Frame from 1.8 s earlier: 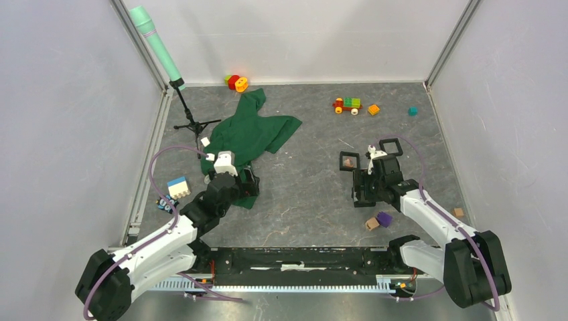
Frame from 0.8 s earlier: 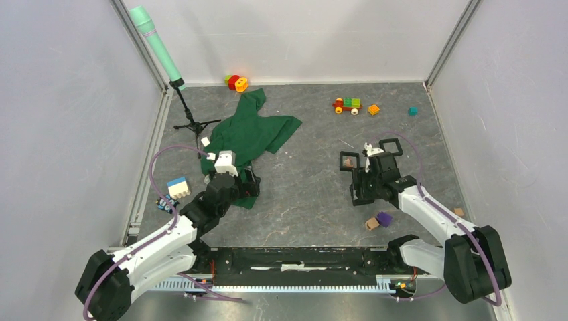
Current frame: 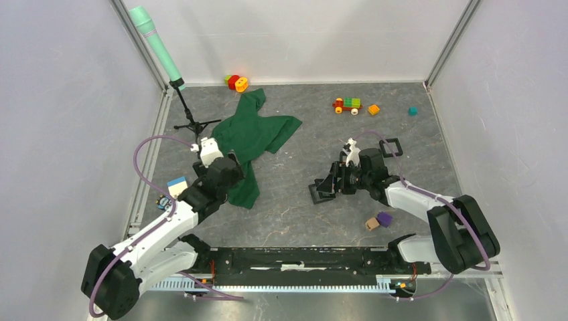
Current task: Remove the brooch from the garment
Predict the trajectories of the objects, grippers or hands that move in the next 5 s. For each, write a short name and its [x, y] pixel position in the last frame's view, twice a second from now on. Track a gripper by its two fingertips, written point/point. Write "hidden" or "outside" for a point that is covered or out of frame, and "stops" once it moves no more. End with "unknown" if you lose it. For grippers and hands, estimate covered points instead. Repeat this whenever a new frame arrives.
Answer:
green garment: [248, 141] [251, 142] [256, 144] stops
robot's left gripper: [215, 172]/[236, 164] [239, 176]/[239, 176] [277, 175]/[288, 174] [259, 178]/[268, 178] [244, 182]/[249, 181] [247, 182]/[253, 182] [249, 183]/[249, 183] [237, 179]/[237, 179] [242, 160]/[242, 160] [225, 190]/[240, 186] [232, 196]/[241, 192]
robot's right gripper: [318, 188]/[330, 189] [316, 186]/[327, 185] [317, 188]/[327, 187] [317, 187]/[327, 187] [317, 188]/[327, 187] [317, 188]/[328, 188] [317, 191]/[331, 190] [317, 182]/[333, 177] [286, 173]/[298, 161] stops

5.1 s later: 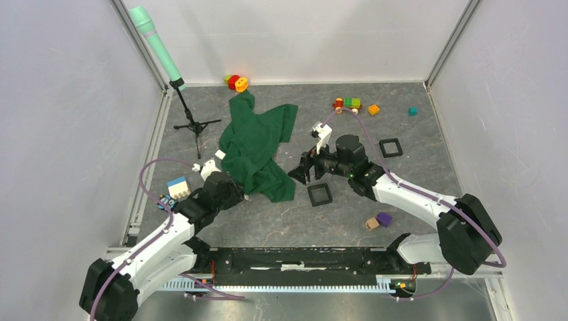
small round brooch: [246, 196] [247, 197] [241, 186] [246, 169] [250, 171] [253, 172] [256, 174] hidden hidden [252, 109] [262, 118]
robot's left gripper: [233, 195]/[242, 191] [238, 194]/[242, 192] [235, 180]/[235, 180] [243, 164]/[243, 164] [246, 165]/[246, 165] [249, 167]/[249, 167] [253, 168]/[253, 168] [240, 151]/[240, 151] [244, 123]/[244, 123] [252, 112]/[252, 112] [258, 119]/[258, 119]
robot's right gripper: [289, 173]/[301, 161] [290, 174]/[302, 162] [286, 180]/[295, 167] [273, 169]/[282, 157] [268, 170]/[274, 167] [259, 169]/[264, 168] [259, 168]/[262, 168] [260, 168]/[268, 166] [269, 157]/[283, 151] [280, 146]/[292, 137] [275, 129]/[284, 121]

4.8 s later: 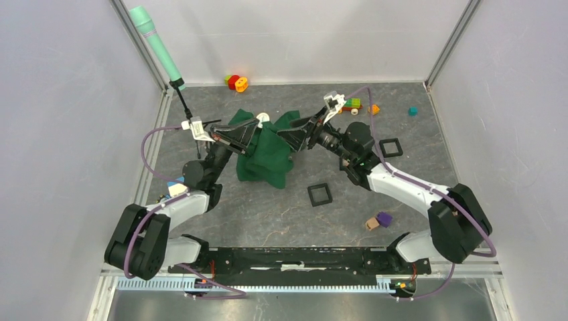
green garment: [264, 147] [266, 152] [268, 157] stops
small round brooch: [263, 118] [260, 117] [248, 144] [248, 174] [261, 177] [267, 174] [267, 173] [267, 174] [260, 173] [248, 162] [235, 133]
robot's left gripper: [258, 118]/[258, 118] [260, 122]/[260, 122] [242, 137]/[242, 137] [247, 170]/[247, 170] [262, 170]/[262, 170] [267, 166]/[267, 166] [268, 167]/[268, 167] [267, 166]/[267, 166] [260, 167]/[260, 167] [243, 155]/[243, 155] [232, 125]/[232, 125]
robot's right gripper: [278, 132]/[289, 123] [271, 129]/[277, 122] [274, 149]/[283, 141] [265, 177]/[272, 169] [267, 175]/[275, 173] [271, 168]/[276, 170] [270, 169]/[274, 170] [269, 169]/[271, 169] [269, 172]/[276, 172] [267, 179]/[274, 177] [270, 179]/[279, 175]

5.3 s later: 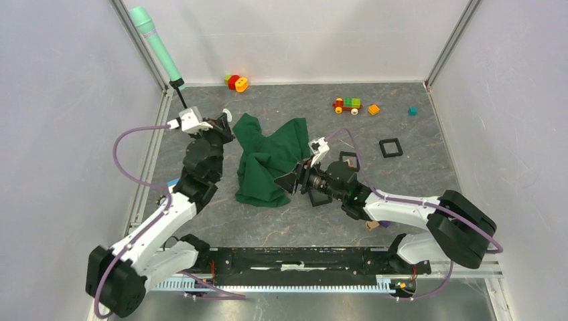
small round brooch: [227, 115] [259, 131] [279, 148] [281, 149] [282, 148] [283, 149] [282, 149] [281, 148] [281, 148] [280, 149] [272, 158]
robot's left gripper: [225, 113]/[225, 113] [259, 130]/[259, 130] [277, 144]/[277, 144] [278, 144]/[278, 144] [278, 143]/[278, 143] [279, 144]/[279, 144] [280, 144]/[280, 144] [278, 142]/[278, 142] [278, 143]/[278, 143] [280, 143]/[280, 143] [273, 151]/[273, 151]
robot's right gripper: [275, 179]/[284, 174] [288, 156]/[295, 150] [288, 147]/[291, 142] [287, 146]/[289, 143] [287, 145]/[288, 142] [285, 147]/[286, 145] [283, 148]/[283, 146] [280, 147]/[280, 146] [280, 146]/[280, 146] [278, 147]/[281, 143] [287, 152]/[297, 145]

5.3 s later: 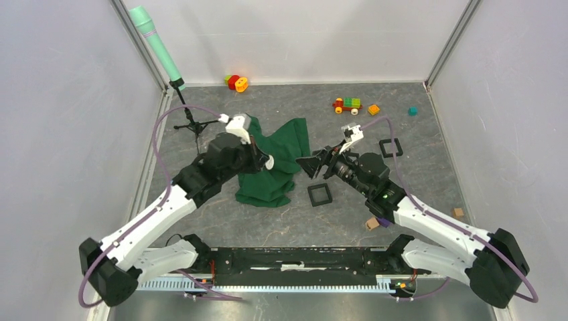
small round brooch: [269, 162] [249, 173] hidden hidden [259, 196] hidden hidden hidden hidden hidden hidden
robot's left gripper: [267, 156]/[267, 156] [247, 177]/[247, 177] [247, 172]/[247, 172] [259, 182]/[259, 182] [262, 188]/[274, 194] [243, 193]/[264, 198] [249, 191]/[267, 195] [250, 193]/[265, 197] [255, 191]/[267, 194] [259, 187]/[270, 190] [262, 190]/[273, 194]
robot's right gripper: [297, 158]/[312, 152] [311, 169]/[328, 163] [314, 172]/[332, 167] [318, 177]/[336, 172] [322, 177]/[340, 172] [325, 174]/[343, 169] [322, 177]/[341, 172] [321, 178]/[339, 173] [321, 178]/[339, 173] [318, 186]/[340, 179] [311, 193]/[332, 185]

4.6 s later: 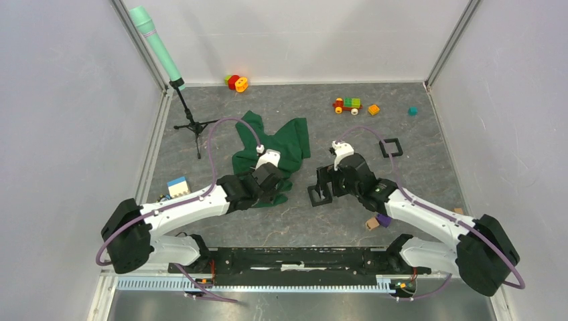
black square display box: [319, 194] [319, 194] [319, 194] [319, 194] [314, 196] [307, 206] [302, 211] stops
robot's left gripper: [259, 188]/[271, 192] [263, 189]/[274, 192] [262, 189]/[273, 192] [263, 190]/[274, 193] [266, 191]/[277, 194] [276, 192]/[286, 196] [280, 200]/[289, 203] [290, 205]/[298, 208] [290, 209]/[299, 211] stops
robot's right gripper: [316, 188]/[337, 180] [309, 192]/[330, 184] [309, 195]/[331, 187] [310, 196]/[329, 189] [307, 195]/[324, 190] [300, 206]/[313, 204] [300, 205]/[310, 205] stops

